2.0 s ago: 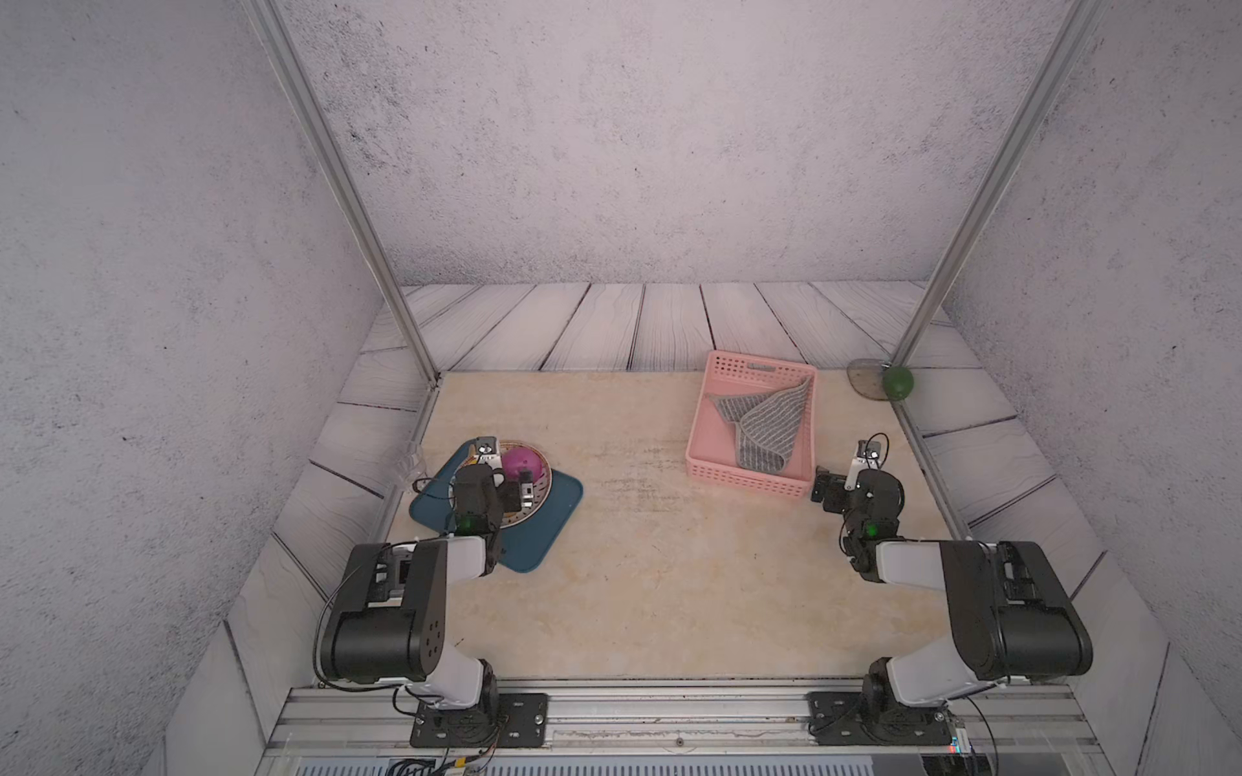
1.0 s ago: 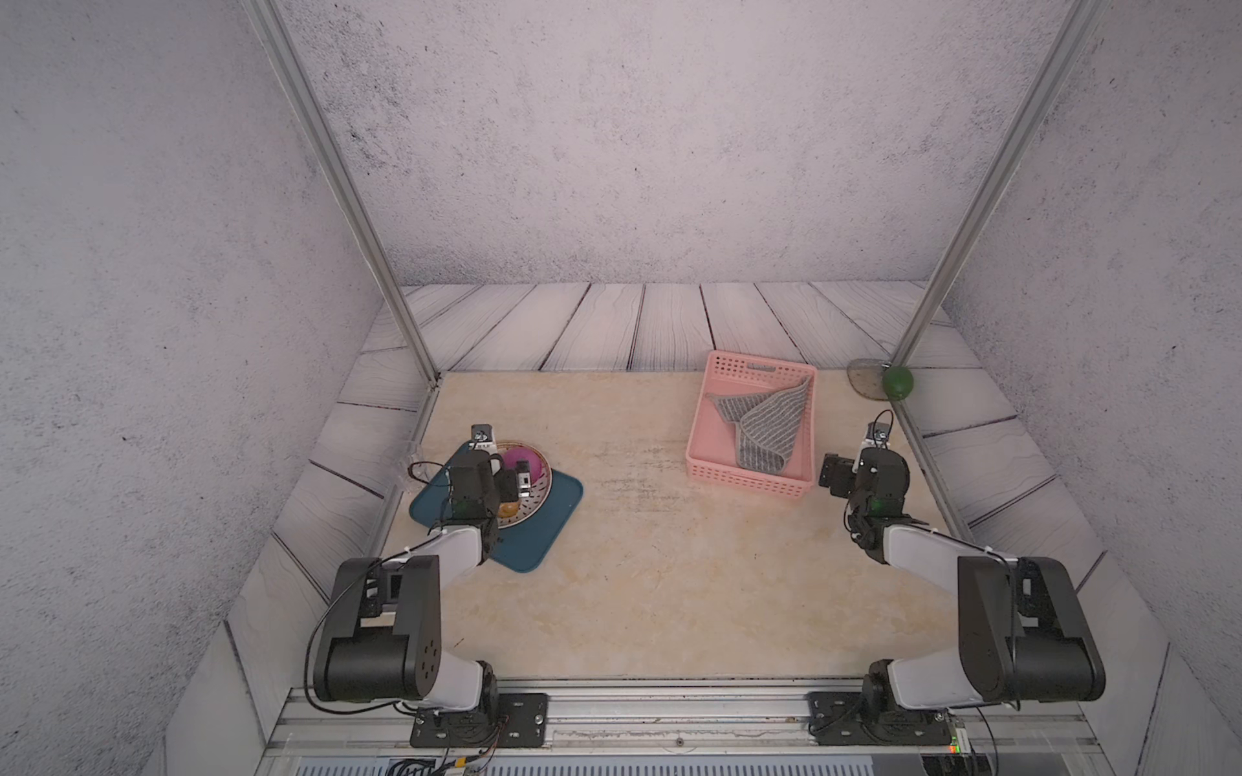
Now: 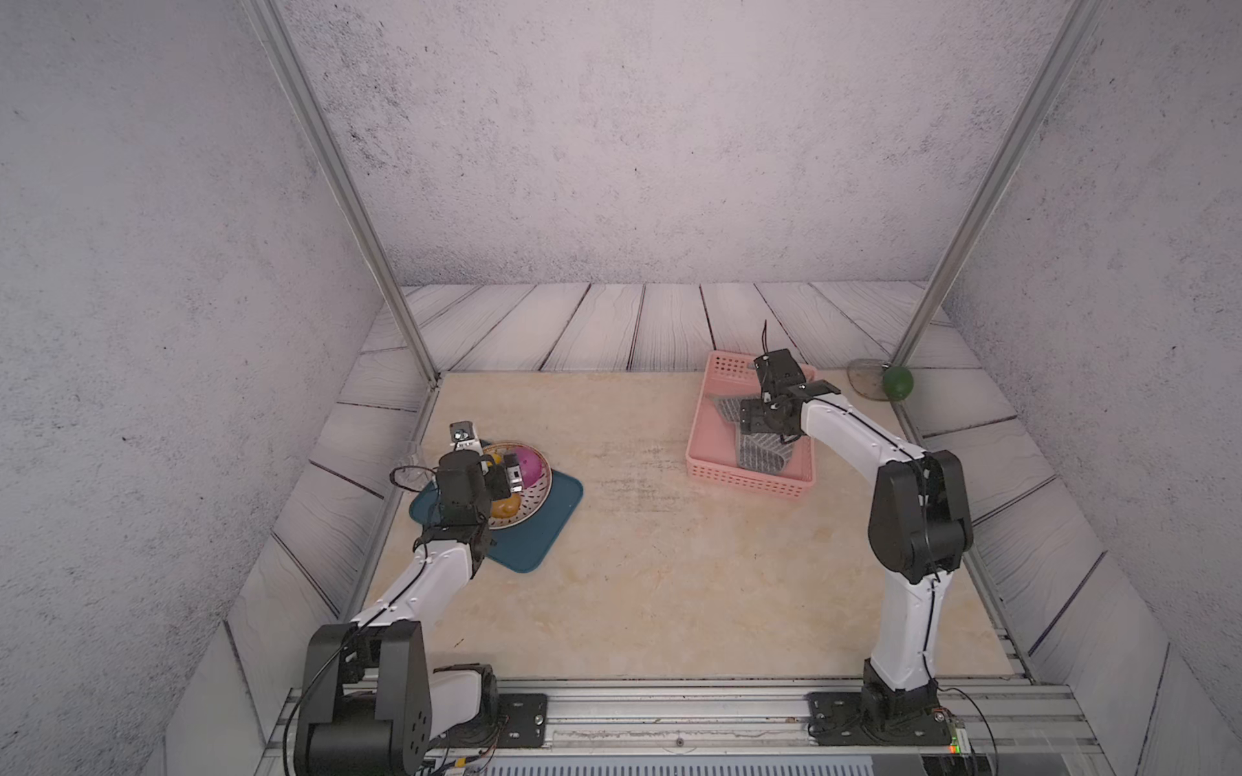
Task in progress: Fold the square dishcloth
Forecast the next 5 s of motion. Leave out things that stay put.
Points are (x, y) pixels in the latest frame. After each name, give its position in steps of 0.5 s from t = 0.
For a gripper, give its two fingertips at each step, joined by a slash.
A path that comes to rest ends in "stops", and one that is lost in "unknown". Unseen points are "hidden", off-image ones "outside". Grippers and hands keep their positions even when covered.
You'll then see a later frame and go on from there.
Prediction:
grey striped dishcloth: (763, 425) (765, 429) (770, 429) (776, 432) (782, 435) (776, 432) (770, 429) (720, 426) (684, 445) (650, 470) (617, 495)
pink plastic basket: (753, 423) (754, 423) (759, 423) (767, 424) stops
robot's left gripper: (457, 464)/(508, 454) (475, 463)/(523, 454) (497, 459)/(544, 453) (505, 458)/(551, 450) (495, 468)/(540, 453) (492, 469)/(538, 454) (484, 466)/(531, 448) (496, 467)/(539, 446) (496, 465)/(538, 441) (495, 465)/(537, 441) (532, 469)/(563, 455)
robot's right gripper: (751, 420)/(795, 422) (757, 433)/(775, 434) (804, 448)/(810, 448) (791, 424)/(812, 427) (762, 430)/(784, 432) (779, 438)/(780, 439) (801, 380)/(802, 380) (726, 367)/(727, 367) (647, 366)/(648, 365) (599, 373)/(600, 373) (668, 463)/(669, 463)

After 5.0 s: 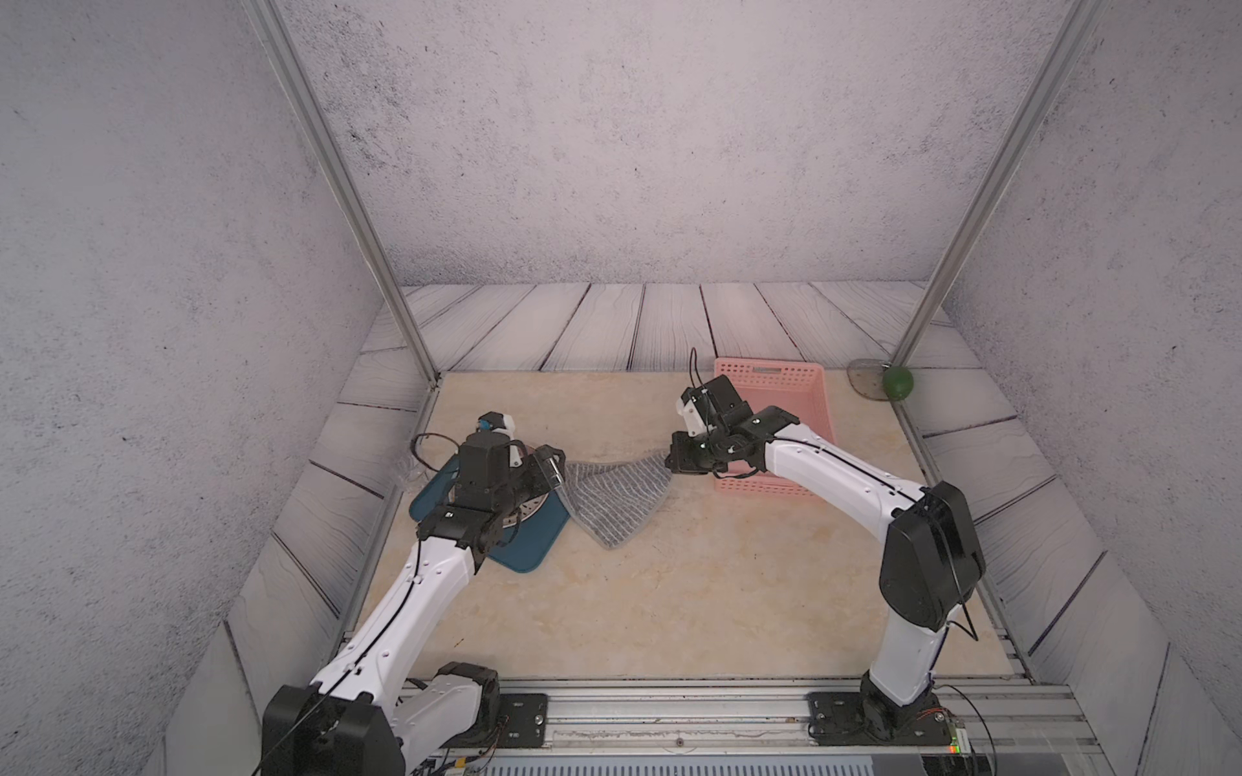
grey striped dishcloth: (617, 495) (638, 495) (650, 491) (656, 489) (656, 491) (656, 491) (656, 489) (666, 478) (683, 460) (676, 450) (670, 440)
robot's left gripper: (532, 469)/(563, 455) (595, 513)/(618, 508) (637, 535)/(653, 535) (685, 540)/(704, 542) (569, 469)/(607, 464) (556, 465)/(592, 465) (565, 471)/(599, 473) (583, 479)/(588, 479) (603, 459)/(605, 458) (617, 370)/(619, 369) (612, 446)/(614, 445)
robot's right gripper: (668, 463)/(669, 463) (696, 475)/(697, 475) (730, 471)/(734, 471) (743, 472)/(761, 472) (707, 510)/(727, 507) (662, 536)/(684, 527) (633, 548)/(655, 533) (647, 551)/(657, 544) (703, 503)/(703, 503) (726, 380)/(727, 380) (720, 455)/(720, 455)

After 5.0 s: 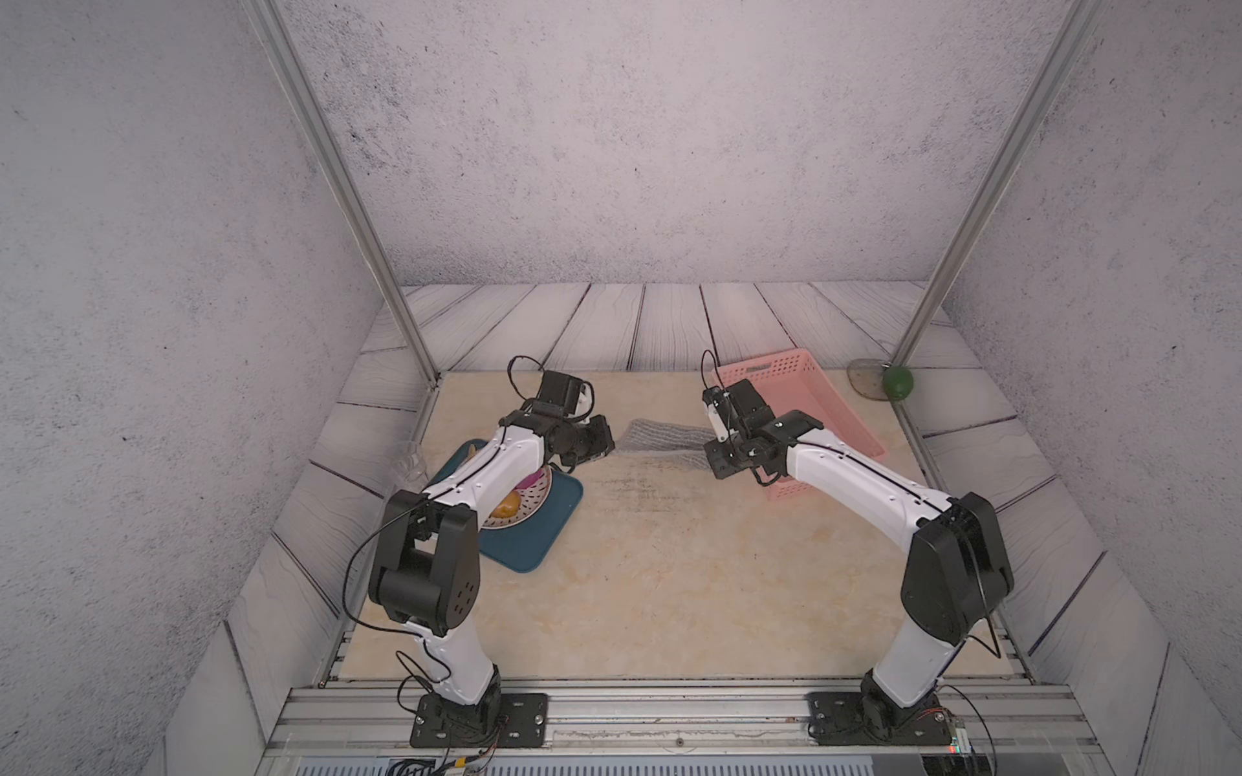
grey striped dishcloth: (670, 440) (676, 490) (683, 517) (685, 524) (685, 524) (685, 524) (675, 516) (664, 518) (650, 514) stops
robot's left gripper: (612, 446)/(614, 446) (621, 543)/(623, 543) (601, 564)/(647, 559) (591, 496)/(643, 496) (612, 465)/(648, 467) (637, 474)/(656, 475) (622, 473)/(627, 472) (600, 477)/(627, 474) (582, 471)/(623, 472) stops
robot's right gripper: (720, 455)/(720, 455) (731, 546)/(732, 546) (734, 560)/(753, 556) (747, 516)/(768, 515) (733, 486)/(753, 485) (737, 482)/(757, 483) (727, 489)/(746, 489) (708, 466)/(727, 464) (698, 454)/(715, 449) (680, 445)/(695, 441) (683, 452)/(694, 449)

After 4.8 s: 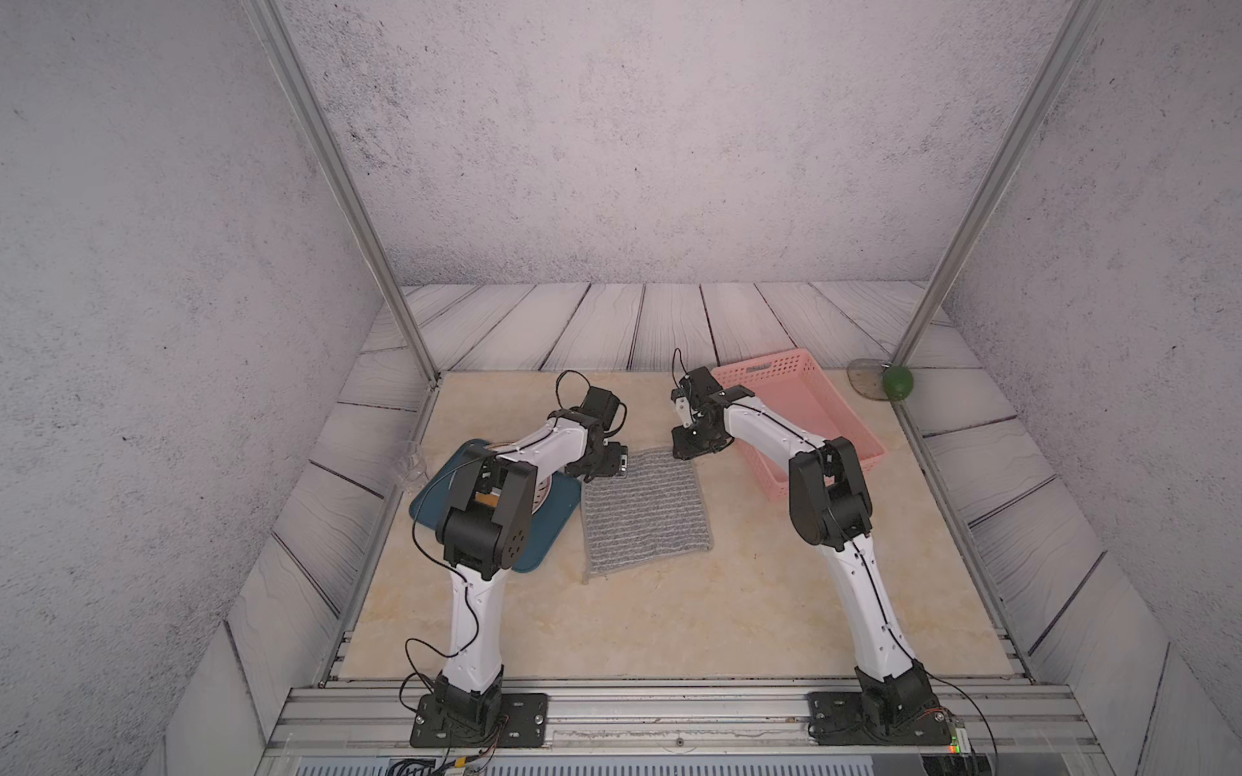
grey striped dishcloth: (644, 510) (662, 507) (671, 506) (671, 506) (671, 506) (673, 509) (674, 505) (675, 498) (675, 501) (677, 507) (677, 513)
robot's left gripper: (584, 470)/(619, 471) (595, 472)/(633, 470) (600, 455)/(628, 455) (604, 453)/(626, 456) (615, 456)/(626, 458) (618, 460)/(620, 460) (621, 432)/(623, 432) (618, 454)/(620, 455) (621, 473)/(623, 473) (622, 487)/(623, 488) (622, 496)/(624, 496)
robot's right gripper: (676, 454)/(691, 450) (704, 454)/(704, 454) (716, 455)/(717, 454) (716, 455)/(717, 454) (716, 455)/(717, 455) (716, 454)/(717, 454) (720, 425)/(720, 425) (725, 446)/(726, 446) (727, 458)/(728, 458) (729, 474)/(729, 474) (730, 485)/(730, 485)

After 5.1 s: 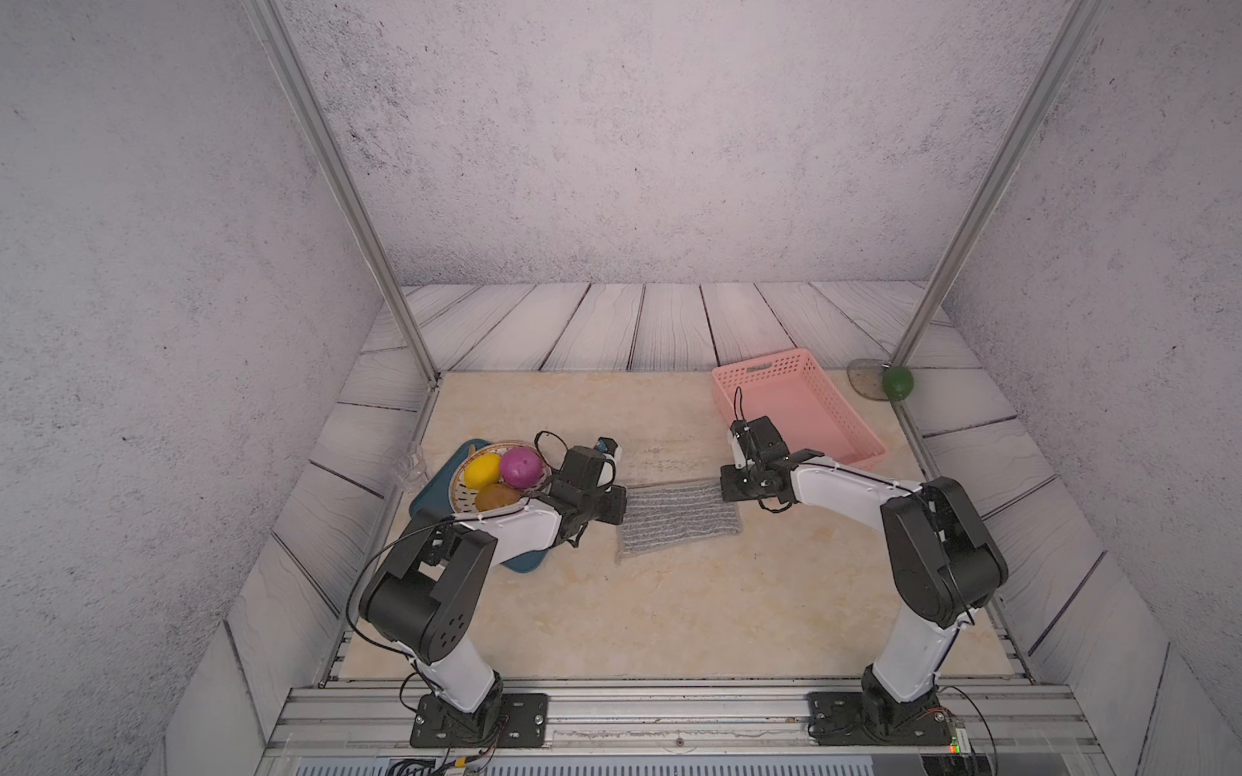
robot's left gripper: (622, 496)/(624, 497) (622, 500)/(624, 500) (624, 508)/(627, 508) (620, 512)/(636, 515) (623, 519)/(641, 523) (614, 542)/(638, 545) (608, 548)/(629, 546) (636, 538)/(653, 536) (645, 537)/(658, 537) (633, 544)/(641, 544) (627, 546)/(636, 546)
robot's right gripper: (730, 485)/(731, 485) (731, 485)/(731, 485) (730, 485)/(731, 485) (729, 494)/(733, 494) (730, 507)/(741, 507) (736, 529)/(751, 530) (744, 536)/(762, 540) (751, 522)/(766, 526) (730, 513)/(742, 516) (728, 527)/(737, 529) (736, 542)/(743, 544)

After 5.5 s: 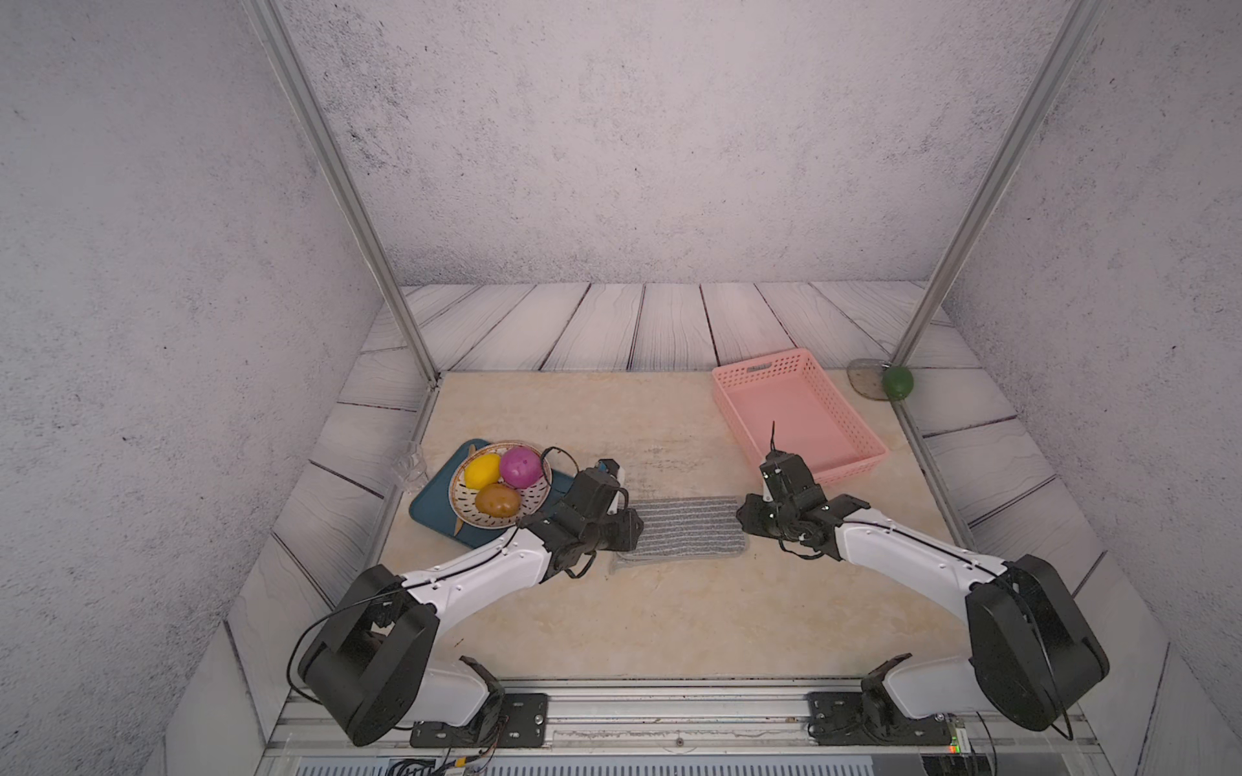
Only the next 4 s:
grey striped dishcloth: (679, 530) (678, 529) (677, 528) (674, 528) (669, 528) (657, 530) stops
robot's left gripper: (624, 525)/(643, 526) (645, 511)/(653, 511) (634, 507)/(639, 506) (627, 507)/(630, 506) (625, 508)/(627, 507) (610, 508)/(633, 504) (590, 506)/(616, 501) (576, 546)/(599, 542) (584, 544)/(598, 541)
robot's right gripper: (741, 515)/(753, 518) (688, 495)/(697, 496) (671, 499)/(677, 501) (680, 498)/(686, 500) (712, 498)/(718, 500) (725, 495)/(734, 497) (728, 508)/(738, 510) (718, 531)/(731, 533) (709, 533)/(721, 535)

